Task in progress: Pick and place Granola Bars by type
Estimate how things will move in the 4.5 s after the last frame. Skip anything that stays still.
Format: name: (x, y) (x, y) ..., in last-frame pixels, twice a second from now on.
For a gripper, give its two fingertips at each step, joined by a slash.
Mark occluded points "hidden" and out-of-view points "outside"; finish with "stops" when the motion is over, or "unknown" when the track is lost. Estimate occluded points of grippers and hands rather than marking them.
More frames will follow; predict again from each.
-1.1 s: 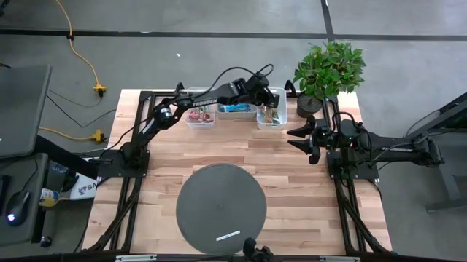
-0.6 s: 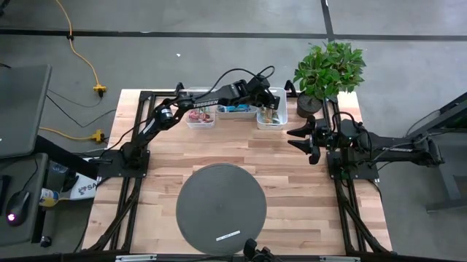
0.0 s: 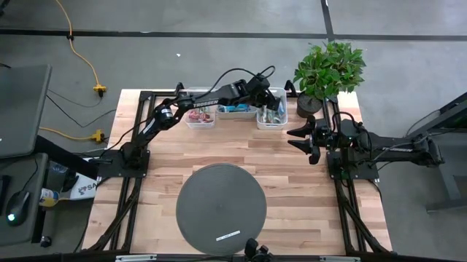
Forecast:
robot's left gripper: (268, 99)/(275, 101) (272, 97)/(277, 99) (273, 83)/(273, 84) (266, 98)/(266, 98) (249, 115)/(249, 115) (216, 132)/(216, 132) (182, 140)/(182, 140) (174, 149)/(174, 149) (179, 153)/(179, 153) (181, 156)/(181, 156)

